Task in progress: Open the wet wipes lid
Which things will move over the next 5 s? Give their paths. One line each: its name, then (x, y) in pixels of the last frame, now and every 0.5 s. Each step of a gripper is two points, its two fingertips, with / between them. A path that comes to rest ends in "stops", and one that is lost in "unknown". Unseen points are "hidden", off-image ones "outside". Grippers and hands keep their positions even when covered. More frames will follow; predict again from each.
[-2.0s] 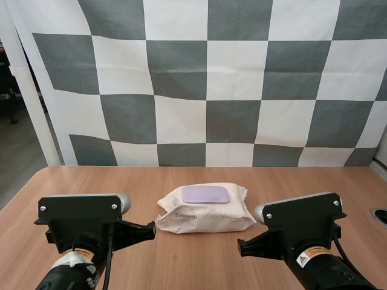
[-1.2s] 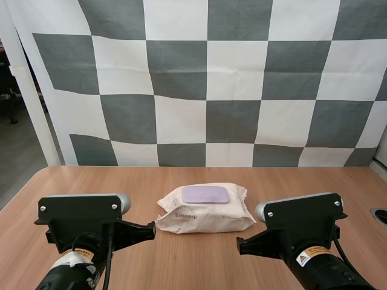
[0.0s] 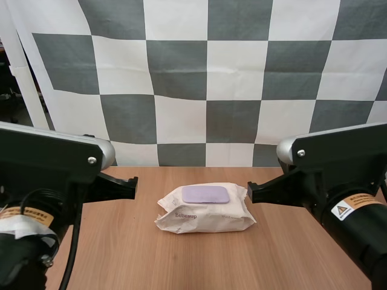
robot's left gripper: (92, 145)/(92, 145) (94, 153)/(94, 153) (129, 167)/(138, 172) (147, 189)/(170, 210) (164, 203)/(184, 222) (173, 204)/(189, 222) (183, 215)/(188, 221) (186, 217)/(190, 221) (187, 218)/(189, 221) stops
robot's right gripper: (284, 157)/(284, 157) (288, 144)/(288, 144) (277, 168)/(277, 168) (255, 197)/(282, 173) (255, 197)/(280, 171) (243, 202)/(266, 178) (233, 206)/(252, 180) (221, 212)/(232, 185) (208, 209)/(215, 182) (210, 207)/(217, 180) (211, 201)/(214, 186)

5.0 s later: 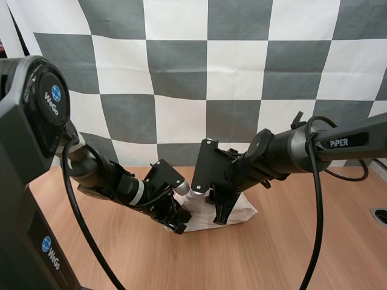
wet wipes pack with purple lid: (209, 205) (209, 205) (209, 205) (210, 206) (211, 207) (212, 207) (212, 207) (214, 209) stops
robot's left gripper: (187, 220)/(188, 221) (186, 220)/(186, 221) (185, 220)/(186, 221) (187, 220)/(188, 221) (188, 221)/(188, 222) (187, 221)/(188, 221) (186, 222)/(189, 225) (192, 202)/(201, 226) (198, 179)/(210, 210) (190, 154)/(190, 154) (148, 170)/(148, 170)
robot's right gripper: (211, 201)/(214, 186) (212, 194)/(214, 186) (212, 188)/(212, 187) (211, 167)/(211, 166) (206, 171)/(206, 171) (206, 185)/(206, 185) (211, 141)/(211, 141) (249, 118)/(249, 118) (278, 66)/(278, 66) (288, 56)/(288, 56) (276, 113)/(276, 113)

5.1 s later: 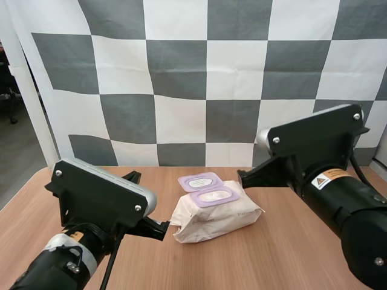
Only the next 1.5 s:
robot's left gripper: (146, 171)/(146, 171) (127, 192)/(127, 192) (121, 205)/(121, 205) (120, 207)/(120, 207)
robot's right gripper: (276, 116)/(276, 116) (271, 195)/(271, 195) (269, 205)/(269, 205) (273, 216)/(273, 216)

